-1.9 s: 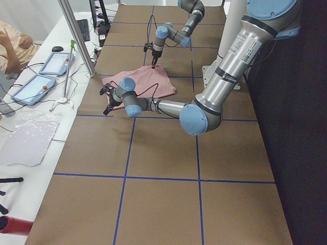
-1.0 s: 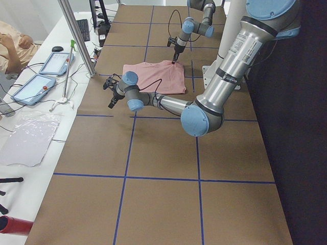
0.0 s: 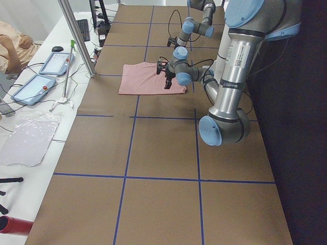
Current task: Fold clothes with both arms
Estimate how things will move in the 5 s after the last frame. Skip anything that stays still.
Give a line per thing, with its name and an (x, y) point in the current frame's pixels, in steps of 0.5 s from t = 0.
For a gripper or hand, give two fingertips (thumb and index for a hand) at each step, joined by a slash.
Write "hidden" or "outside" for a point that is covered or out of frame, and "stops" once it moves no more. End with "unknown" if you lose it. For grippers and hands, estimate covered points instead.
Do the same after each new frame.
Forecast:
pink shirt: (153, 79) (153, 79) (153, 79) (153, 79) (153, 79) (153, 79) (153, 79) (156, 77) (161, 73) stops
human hand on the left: (6, 37)/(3, 35) (9, 34)/(4, 30) (11, 33)/(6, 26) (13, 33)/(8, 26) (16, 34)/(13, 28) (20, 36)/(20, 33) (25, 38)/(28, 38) (26, 38)/(31, 41) (24, 37)/(29, 39) stops
robot's left gripper: (169, 89)/(169, 79) (178, 93)/(178, 87) (181, 93)/(181, 87) (182, 93)/(182, 87) (182, 93)/(182, 87) (183, 93)/(182, 88) (183, 92)/(183, 90) (183, 88)/(183, 88) (190, 73)/(190, 72) (192, 66)/(192, 65) (177, 68)/(177, 68)
robot's right gripper: (173, 64)/(173, 64) (173, 64)/(173, 64) (173, 64)/(173, 64) (173, 64)/(173, 64) (173, 64)/(173, 64) (173, 64)/(173, 64) (173, 64)/(173, 64) (173, 63)/(173, 63) (181, 51)/(181, 51) (187, 49)/(187, 49) (178, 51)/(178, 51)

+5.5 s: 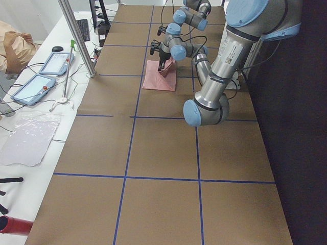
human hand on the left: (24, 36)/(28, 39) (22, 36)/(26, 39) (21, 36)/(25, 38) (20, 36)/(24, 38) (23, 37)/(27, 39) (25, 38)/(30, 40) (24, 36)/(30, 38) (23, 34)/(29, 36) (21, 34)/(27, 36) (20, 33)/(24, 35) (19, 32)/(22, 33)
human hand on the right: (26, 38)/(27, 42) (25, 37)/(26, 41) (24, 37)/(26, 40) (23, 36)/(24, 39) (23, 35)/(22, 36) (23, 34)/(20, 33) (22, 32)/(19, 31) (22, 31)/(18, 29) stops
robot's left gripper: (161, 70)/(161, 70) (131, 83)/(133, 79) (127, 87)/(131, 78) (130, 88)/(137, 80) (117, 110)/(129, 102) (122, 145)/(132, 133) (128, 165)/(136, 149) (139, 169)/(146, 151) (140, 170)/(146, 152) (140, 174)/(146, 156) (141, 175)/(147, 157)
robot's right gripper: (165, 54)/(165, 54) (143, 61)/(144, 57) (136, 57)/(139, 51) (140, 39)/(141, 33) (147, 19)/(146, 14) (157, 14)/(157, 9) (160, 7)/(160, 2) (166, 6)/(165, 1) stops

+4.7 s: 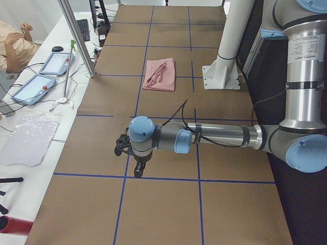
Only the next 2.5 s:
human hand on the left: (19, 33)/(24, 35) (18, 32)/(22, 32) (17, 31)/(20, 29) (16, 30)/(18, 27) (18, 31)/(21, 27) (21, 31)/(24, 28)
human hand on the right: (24, 30)/(21, 27) (22, 31)/(19, 28) stops

